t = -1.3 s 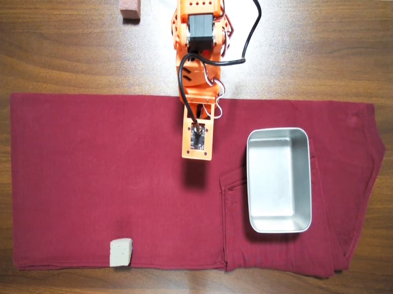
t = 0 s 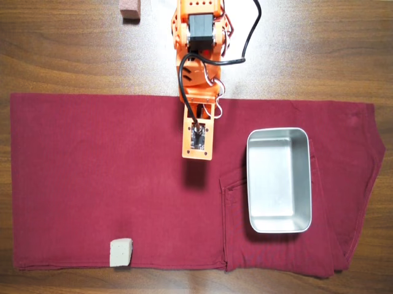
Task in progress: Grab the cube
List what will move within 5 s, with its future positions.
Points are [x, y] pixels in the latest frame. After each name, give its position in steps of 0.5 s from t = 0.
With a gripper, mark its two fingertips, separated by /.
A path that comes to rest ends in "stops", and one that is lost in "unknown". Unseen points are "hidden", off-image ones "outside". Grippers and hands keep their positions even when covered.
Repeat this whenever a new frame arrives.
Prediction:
beige cube: [121, 252] [121, 252] hidden hidden hidden hidden [262, 160] stops
orange robot gripper: [195, 140]/[200, 140] [123, 225]/[152, 234] [110, 247]/[134, 255] [153, 228]/[174, 232] [225, 193]/[248, 191] [239, 183]/[258, 180] [195, 173]/[203, 173] [192, 142]/[198, 142] [191, 138]/[196, 139] stops

